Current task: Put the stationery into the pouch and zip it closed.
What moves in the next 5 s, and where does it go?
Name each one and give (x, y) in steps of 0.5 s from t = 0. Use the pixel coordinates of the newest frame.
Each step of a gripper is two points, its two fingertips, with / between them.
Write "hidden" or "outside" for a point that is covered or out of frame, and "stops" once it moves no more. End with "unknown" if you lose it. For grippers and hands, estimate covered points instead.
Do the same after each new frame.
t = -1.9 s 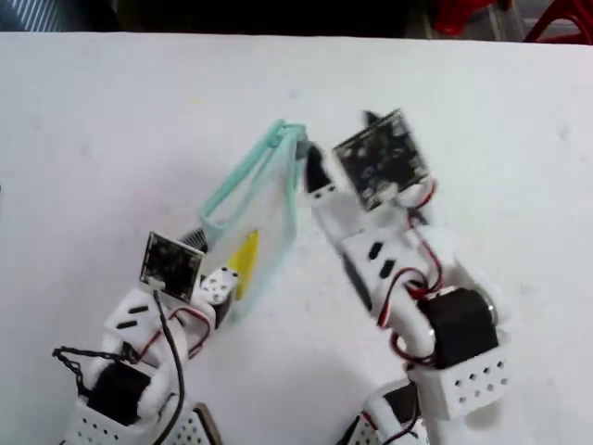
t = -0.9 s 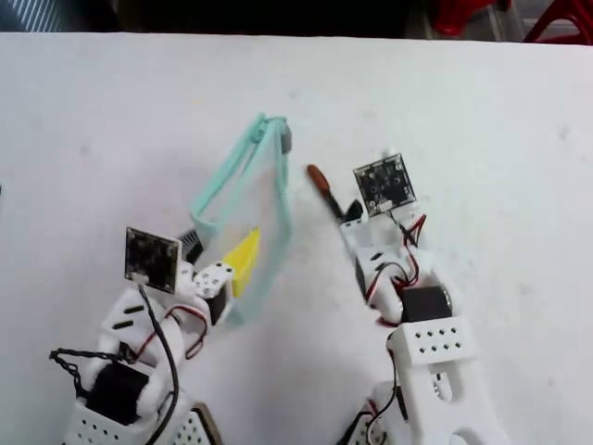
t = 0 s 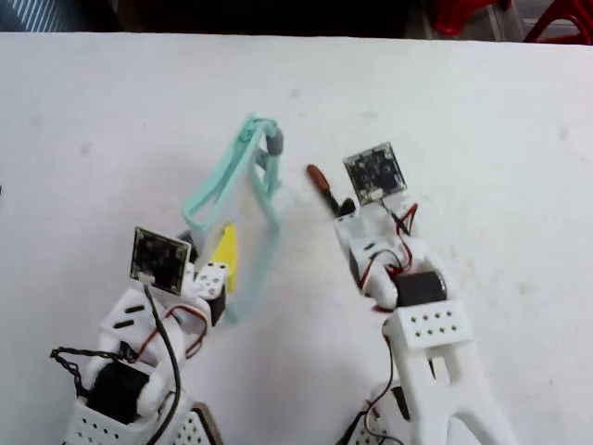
translucent teal zipper pouch: (236, 215) (225, 211) (232, 211) (242, 210) (253, 208) (264, 206) stops
black pen with red cap: (335, 205) (335, 205) (335, 205) (338, 204) (340, 202) (343, 201) (312, 172) (280, 143) (255, 142) (234, 160) (241, 169)
left gripper: (209, 217)/(232, 222) (197, 213)/(221, 218) (207, 215)/(229, 221) (219, 218)/(242, 225) (231, 221)/(256, 230) (243, 223)/(270, 235) stops
right gripper: (348, 198)/(384, 184) (323, 193)/(352, 181) (322, 194)/(342, 184) (326, 193)/(343, 185) (330, 191)/(344, 185) (334, 190)/(346, 185) (300, 165)/(314, 156) (266, 139)/(282, 127) (239, 138)/(255, 125) (215, 154)/(230, 142) (224, 162)/(239, 151)

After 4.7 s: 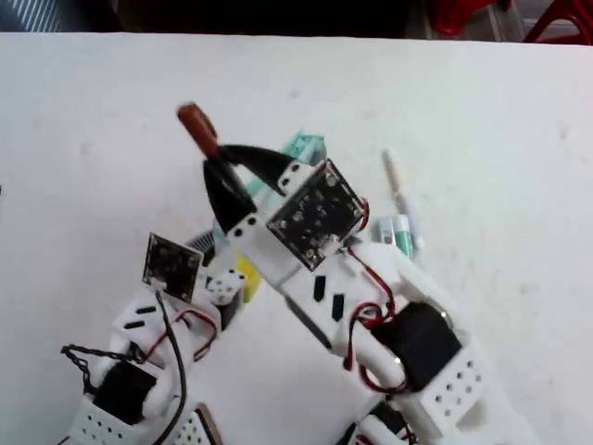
black pen with red cap: (225, 167) (251, 171) (277, 175) hidden hidden hidden hidden hidden hidden hidden hidden
right gripper: (206, 160)/(220, 148) (236, 162)/(252, 153) (266, 165)/(284, 157) (286, 162)/(313, 147) (302, 158)/(340, 134) (318, 154)/(368, 121) (366, 183)/(415, 167) (359, 201)/(400, 187) (367, 198)/(407, 187) (390, 196)/(429, 189) (412, 194)/(451, 191)

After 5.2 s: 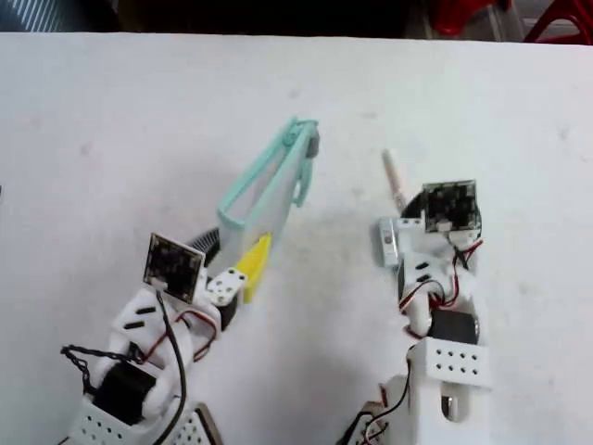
translucent teal zipper pouch: (265, 198) (265, 198) (260, 204) (253, 209) (252, 210) (250, 207) (258, 208) (274, 214) (290, 220) stops
pale pink and white pen: (404, 199) (404, 199) (404, 199) (404, 199) (404, 199) (404, 199) (405, 199) (407, 198) (410, 197) (423, 182) (426, 174)
left gripper: (245, 222)/(271, 234) (245, 222)/(271, 234) (244, 233)/(268, 246) (236, 237)/(256, 249) (232, 239)/(251, 251) (226, 235)/(245, 246) (232, 234)/(252, 245) (247, 239)/(268, 252) (262, 243)/(284, 260) stops
right gripper: (422, 193)/(460, 192) (389, 194)/(430, 184) (392, 188)/(424, 180) (391, 185)/(420, 179) (394, 181)/(421, 177) (394, 182)/(418, 180) (394, 183)/(415, 181) (398, 182)/(415, 180) (403, 181)/(414, 180) (416, 159)/(428, 158) (417, 145)/(432, 143)

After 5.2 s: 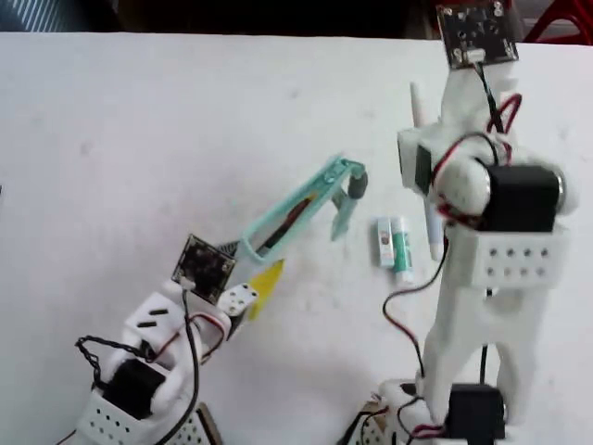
pale pink and white pen: (425, 172) (390, 174) (355, 176) (300, 160) (278, 162) (290, 202) (309, 197) (320, 194) (320, 190) hidden hidden
left gripper: (262, 243)/(284, 260) (262, 243)/(284, 260) (262, 243)/(284, 260) (263, 243)/(285, 260) (263, 243)/(285, 261) (262, 243)/(284, 261) (258, 239)/(279, 256) (256, 236)/(276, 254) stops
right gripper: (415, 141)/(431, 138) (372, 146)/(392, 139) (329, 151)/(353, 140) (275, 133)/(300, 121) (255, 141)/(277, 129) (263, 183)/(284, 170) (294, 180)/(317, 171) (313, 178)/(340, 168) (312, 178)/(355, 153) (257, 202)/(297, 159) (262, 184)/(304, 140)

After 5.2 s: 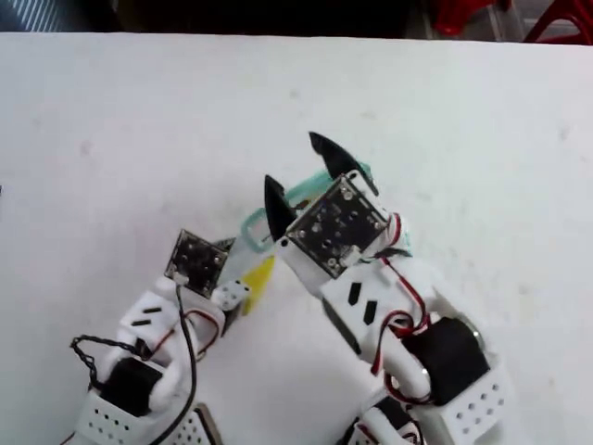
translucent teal zipper pouch: (293, 214) (240, 190) (216, 195) (218, 223) (224, 255) (229, 280) (227, 280) (227, 280) (227, 280) (228, 280) (237, 259)
black pen with red cap: (287, 219) hidden hidden hidden hidden (243, 258) stops
pale pink and white pen: hidden (248, 218) (239, 216) (233, 236) (228, 262) (224, 283) stops
orange-yellow pen: (296, 210) (262, 205) (238, 197) (235, 211) (237, 232) (238, 248) stops
left gripper: (254, 238)/(274, 255) (201, 227)/(239, 230) (194, 225)/(237, 231) (161, 224)/(205, 226) (118, 223)/(164, 217) (73, 233)/(118, 222) (20, 283)/(55, 284) (23, 321)/(61, 311) (21, 338)/(59, 331) (23, 346)/(56, 341) (25, 337)/(61, 331)
right gripper: (267, 175)/(310, 132) (332, 161)/(385, 124) (379, 179)/(431, 156) (360, 198)/(407, 172) (327, 215)/(367, 182) (283, 228)/(317, 192) (199, 227)/(227, 199) (153, 227)/(181, 204) (147, 228)/(171, 213) (150, 232)/(166, 221) (158, 188)/(171, 180)

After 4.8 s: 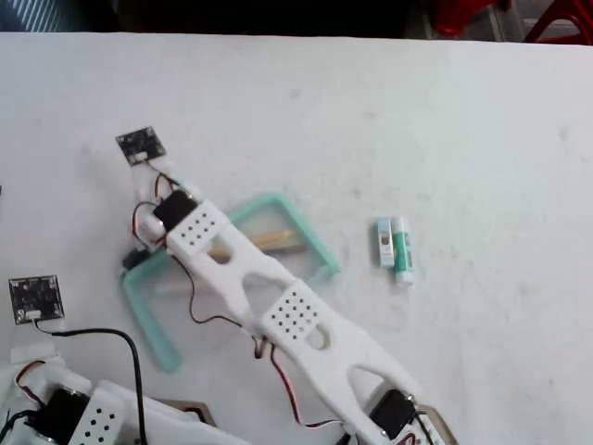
translucent teal zipper pouch: (228, 280) (249, 228) (279, 196) (305, 194) (307, 191) (300, 187) (286, 179) (273, 172) (279, 174) (283, 175) (285, 176)
black pen with red cap: (243, 258) hidden hidden hidden hidden hidden hidden hidden hidden hidden (288, 141)
orange-yellow pen: (238, 248) hidden hidden hidden hidden hidden hidden hidden hidden hidden (289, 133)
left gripper: (23, 348)/(56, 343) (29, 320)/(70, 313) (58, 276)/(107, 265) (139, 230)/(197, 227) (219, 222)/(282, 236) (242, 208)/(296, 220) (242, 188)/(284, 196) (241, 169)/(272, 172) (257, 166)/(286, 170) (263, 168)/(294, 173) (265, 176)/(302, 183)
right gripper: (158, 228)/(170, 220) (159, 129)/(172, 121) (183, 48)/(199, 42) (228, 12)/(246, 11) (244, 6)/(262, 6) (256, 9)/(273, 8) (281, 12)/(299, 13) (306, 15)/(324, 18) (332, 32)/(349, 30) (335, 41)/(352, 37) (311, 59)/(328, 54)

